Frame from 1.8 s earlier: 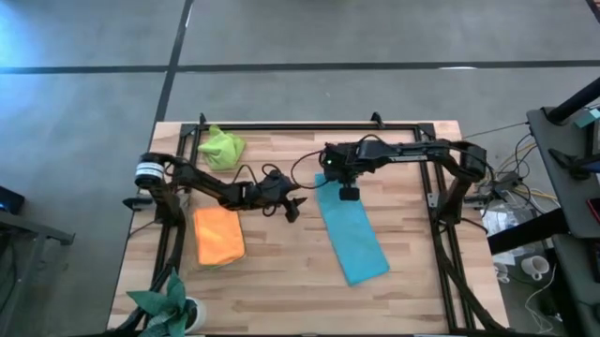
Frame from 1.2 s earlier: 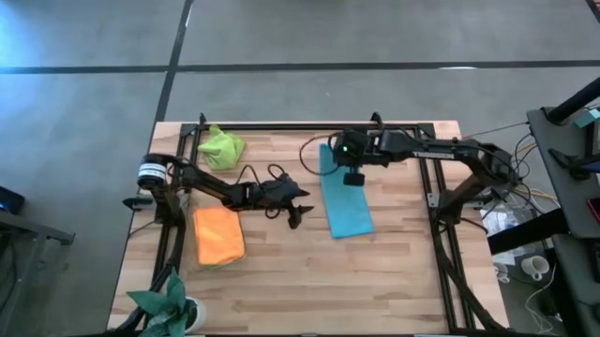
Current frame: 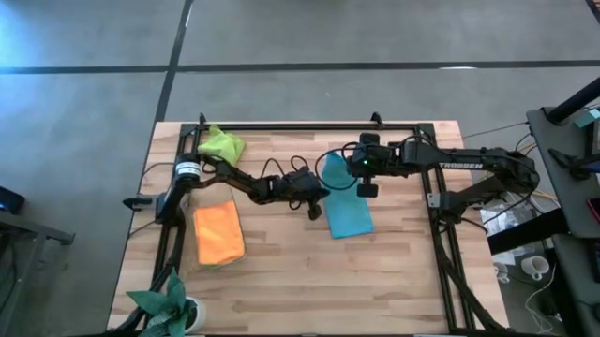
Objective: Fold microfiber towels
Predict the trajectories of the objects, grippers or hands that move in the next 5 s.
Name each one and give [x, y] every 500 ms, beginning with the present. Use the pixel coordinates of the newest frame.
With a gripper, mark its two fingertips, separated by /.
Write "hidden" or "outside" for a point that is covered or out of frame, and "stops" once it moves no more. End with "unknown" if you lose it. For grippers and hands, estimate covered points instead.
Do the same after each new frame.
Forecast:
robot's left gripper: [329, 192]/[329, 192] [324, 185]/[324, 185] [326, 184]/[326, 184] [328, 195]/[328, 195] [328, 178]/[328, 178] [329, 185]/[329, 185] [320, 189]/[320, 189] [320, 191]/[320, 191] [320, 191]/[320, 191] [320, 195]/[320, 195] [324, 205]/[324, 205]
robot's right gripper: [353, 166]/[353, 166] [351, 173]/[351, 173] [359, 193]/[359, 193] [355, 191]/[355, 191] [354, 175]/[354, 175] [353, 176]/[353, 175] [351, 192]/[351, 191] [348, 207]/[348, 207] [345, 195]/[345, 194] [347, 211]/[347, 210] [350, 214]/[348, 208]

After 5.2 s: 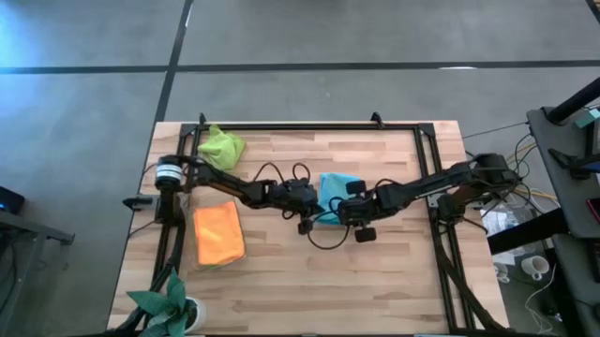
blue microfiber towel: [338, 198] [338, 198] [338, 198] [339, 200] [339, 201] [339, 203] [339, 203] [339, 203] [338, 209] [335, 223] [332, 235]
robot's left gripper: [324, 210]/[324, 210] [324, 211]/[324, 211] [325, 209]/[325, 209] [326, 213]/[326, 213] [324, 217]/[324, 217] [324, 217]/[324, 217] [324, 217]/[324, 217] [324, 218]/[324, 218] [323, 219]/[323, 219] [320, 239]/[320, 239] [325, 202]/[325, 202]
robot's right gripper: [350, 216]/[349, 210] [351, 207]/[351, 207] [353, 209]/[353, 209] [354, 219]/[352, 213] [343, 214]/[343, 208] [356, 229]/[355, 226] [334, 191]/[334, 188] [327, 167]/[327, 167] [344, 177]/[344, 177] [344, 217]/[344, 217] [336, 257]/[336, 257]

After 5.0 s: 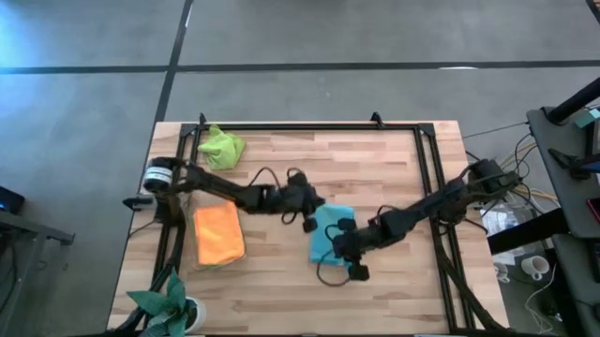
blue microfiber towel: [332, 235] [334, 236] [333, 239] [311, 253] [278, 267] [245, 282] [225, 258] [219, 239] [218, 235] stops
robot's left gripper: [325, 202]/[325, 202] [329, 209]/[331, 219] [326, 212]/[327, 217] [307, 232]/[307, 232] [263, 282]/[263, 282] [236, 272]/[236, 273] [213, 235]/[213, 235] [208, 214]/[208, 214] [211, 215]/[211, 215] [208, 200]/[215, 209] [227, 191]/[233, 194]
robot's right gripper: [336, 257]/[336, 257] [347, 266]/[347, 266] [349, 247]/[349, 247] [353, 231]/[353, 231] [350, 228]/[350, 228] [347, 229]/[347, 229] [349, 231]/[349, 231] [351, 236]/[351, 236] [351, 236]/[351, 236] [351, 236]/[351, 236] [346, 240]/[346, 240]

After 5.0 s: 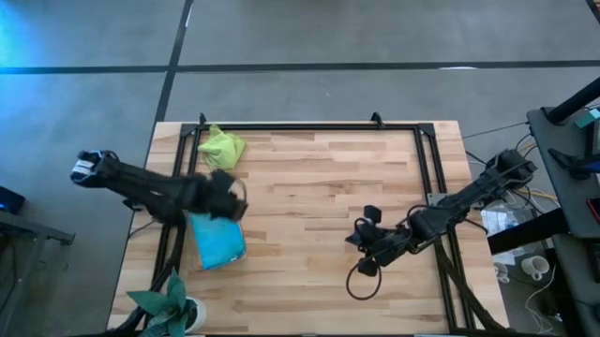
green microfiber towel: [221, 149] [221, 149] [232, 156] [297, 195] [315, 230] [316, 236] [315, 236] [315, 236] [318, 232] [353, 192] [360, 201]
robot's left gripper: [227, 191]/[233, 194] [224, 149]/[229, 151] [232, 155]/[241, 157] [294, 194]/[294, 194] [305, 237]/[306, 241] [304, 234]/[308, 246] [302, 232]/[306, 244] [301, 231]/[304, 244] [300, 224]/[304, 236] [305, 208]/[309, 221] [307, 197]/[313, 210]
robot's right gripper: [346, 240]/[346, 240] [339, 243]/[339, 243] [343, 249]/[343, 249] [352, 243]/[352, 243] [350, 231]/[352, 224] [346, 226]/[354, 220] [338, 224]/[346, 219] [335, 221]/[341, 218] [329, 213]/[329, 213] [361, 149]/[361, 149] [355, 215]/[355, 215]

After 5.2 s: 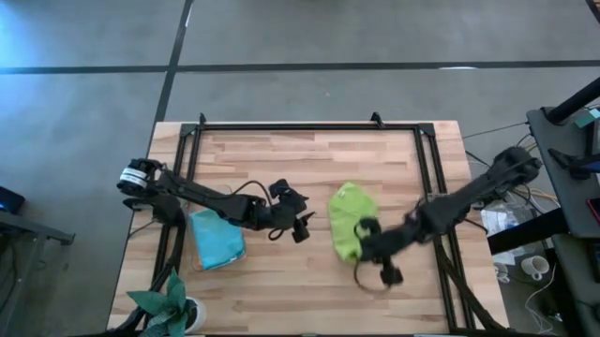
blue microfiber towel: [217, 234] [217, 234] [215, 235] [213, 236] [215, 235] [215, 235] [215, 235] [215, 235] [229, 228] [233, 224] [233, 224]
green microfiber towel: [352, 221] [354, 234] stops
clear plastic container: [216, 227] [216, 227] [213, 229] [212, 230] [213, 229] [213, 229] [213, 229] [213, 229] [226, 222] [231, 218] [231, 218]
robot's left gripper: [308, 198]/[314, 210] [332, 209]/[335, 221] [361, 206]/[364, 218] [357, 209]/[359, 221] [355, 201]/[358, 213] [326, 197]/[330, 209] [247, 197]/[254, 208] [213, 193]/[224, 198] [244, 191]/[254, 198] [243, 182]/[252, 191] [315, 187]/[321, 198]
robot's right gripper: [358, 260]/[358, 260] [372, 296]/[372, 296] [377, 298]/[377, 298] [376, 296]/[376, 296] [375, 293]/[375, 293] [373, 289]/[373, 289] [369, 286]/[369, 286] [368, 284]/[368, 284] [368, 284]/[368, 284] [369, 285]/[369, 285] [382, 282]/[382, 282]

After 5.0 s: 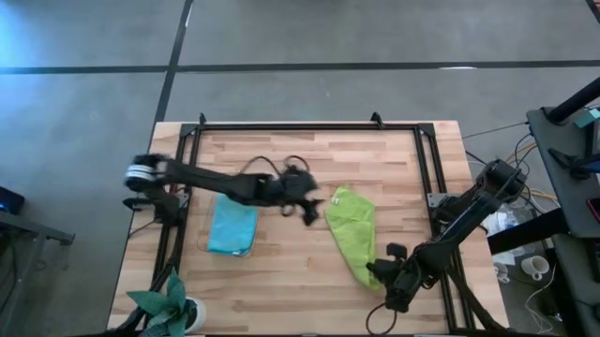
green microfiber towel: [352, 232] [354, 233] [354, 235] [354, 238] [344, 241] [332, 243] stops
robot's left gripper: [315, 187]/[321, 198] [355, 205]/[358, 216] [350, 212]/[351, 223] [350, 226]/[350, 226] [337, 225]/[336, 225] [309, 257]/[308, 258] [314, 238]/[316, 247] [310, 236]/[314, 243] [310, 244]/[316, 249] [311, 246]/[317, 249] [318, 248]/[318, 248]

